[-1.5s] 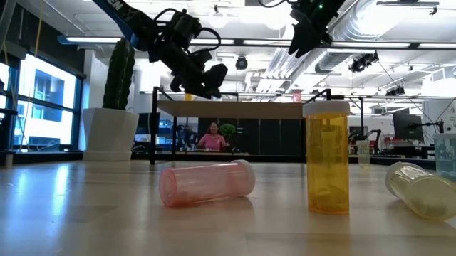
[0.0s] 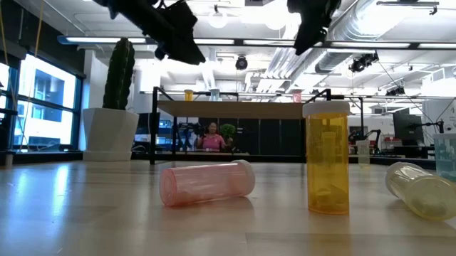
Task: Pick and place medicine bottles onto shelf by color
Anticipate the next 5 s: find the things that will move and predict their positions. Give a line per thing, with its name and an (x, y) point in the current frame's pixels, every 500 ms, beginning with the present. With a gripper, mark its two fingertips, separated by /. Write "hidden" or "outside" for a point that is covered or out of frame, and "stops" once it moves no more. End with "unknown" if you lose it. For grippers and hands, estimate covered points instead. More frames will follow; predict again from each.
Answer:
pale yellow medicine bottle: hidden hidden hidden hidden hidden hidden hidden (306, 135) (264, 65) (258, 77) (256, 89)
robot's left gripper: (199, 63)/(204, 61) (194, 78)/(198, 75) (197, 75)/(201, 71) (197, 75)/(201, 71) (197, 75)/(201, 71) (197, 75)/(201, 71) (197, 75)/(201, 71) (197, 75)/(201, 71) (196, 76)/(200, 72) stops
robot's right gripper: (295, 49)/(297, 55) (304, 59)/(301, 67) (324, 88)/(315, 97) (330, 109)/(322, 115) (329, 119)/(321, 124) (327, 138)/(319, 142) (326, 141)/(320, 144) (305, 113)/(302, 117) (261, 52)/(263, 57) (258, 60)/(262, 62) (249, 86)/(252, 87)

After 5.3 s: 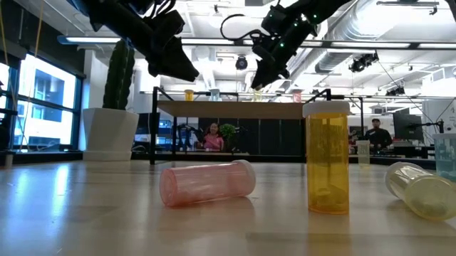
robot's left gripper: (194, 79)/(198, 75) (193, 80)/(197, 76) (193, 81)/(196, 77) (193, 81)/(196, 77) (193, 81)/(196, 77) (193, 81)/(196, 77) (188, 86)/(191, 83) (167, 103)/(168, 97) (103, 115)/(101, 107) outside/(1, 91) outside
robot's right gripper: (252, 88)/(255, 90) (249, 90)/(252, 92) (249, 94)/(253, 96) (250, 94)/(253, 96) (250, 94)/(253, 96) (250, 95)/(254, 97) (249, 84)/(253, 87) (249, 59)/(253, 64) (243, 52)/(247, 56) stops

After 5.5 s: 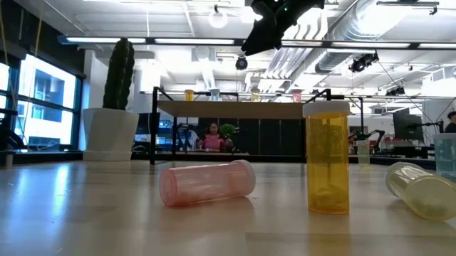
light blue medicine bottle: hidden hidden hidden hidden (67, 91) (139, 50) (176, 30) (190, 26) (195, 24) stops
robot's left gripper: outside outside outside outside (87, 98)/(93, 95) (142, 67)/(145, 65) (180, 43)/(181, 40) (194, 42)/(195, 39) (198, 38)/(199, 36) stops
robot's right gripper: (242, 50)/(245, 55) (241, 50)/(245, 54) (241, 49)/(244, 54) (241, 49)/(244, 54) (238, 41)/(238, 46) (225, 20)/(225, 27) outside outside/(198, 8) (197, 5)/(193, 15) stops

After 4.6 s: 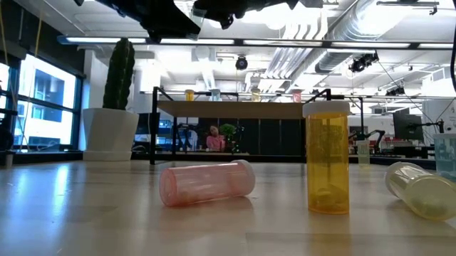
light blue medicine bottle: (195, 23) (198, 27) (206, 24) (219, 36) (220, 61) (217, 75) (216, 90) (214, 94) stops
robot's left gripper: (200, 35)/(200, 32) (198, 39)/(199, 35) (189, 40)/(193, 38) (180, 38)/(184, 35) (179, 38)/(183, 36) (178, 40)/(182, 39) stops
robot's right gripper: (196, 6)/(194, 12) (196, 12)/(194, 17) (204, 16)/(204, 20) (219, 26)/(220, 29) (218, 53)/(220, 57) (213, 67)/(215, 70) (210, 82)/(212, 85) (209, 85)/(211, 88) (208, 86)/(211, 89) (210, 88)/(213, 91) (211, 91)/(214, 93)

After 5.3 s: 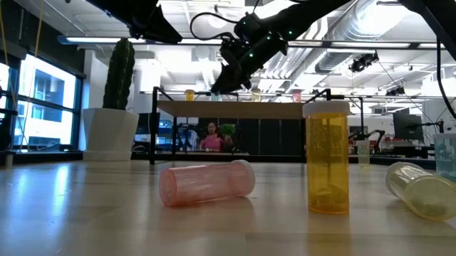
robot's right gripper: (211, 91)/(215, 94) (211, 91)/(214, 94) (211, 91)/(214, 94) (212, 84)/(217, 88) (228, 52)/(230, 61) (259, 43)/(256, 58) (304, 79)/(302, 89) (323, 62)/(329, 66) (342, 60)/(355, 61) (353, 84)/(368, 87) (359, 115)/(376, 120)

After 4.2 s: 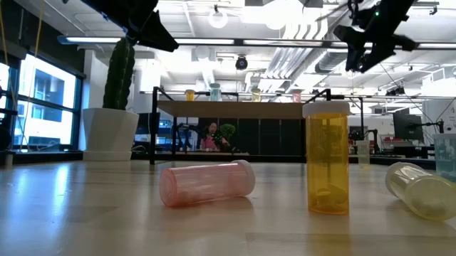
pale yellow medicine bottle: (363, 153) (363, 153) (363, 153) (363, 153) (365, 153) (364, 143) (346, 95) (314, 58) (286, 56) (268, 71) (255, 89)
robot's right gripper: (347, 72)/(360, 74) (359, 104)/(375, 108) (360, 124)/(377, 130) (352, 135)/(369, 140) (356, 146)/(372, 150) (360, 142)/(368, 144) (346, 89)/(354, 90) (311, 44)/(316, 47) (280, 46)/(286, 49) (262, 62)/(267, 66) (254, 82)/(260, 84)

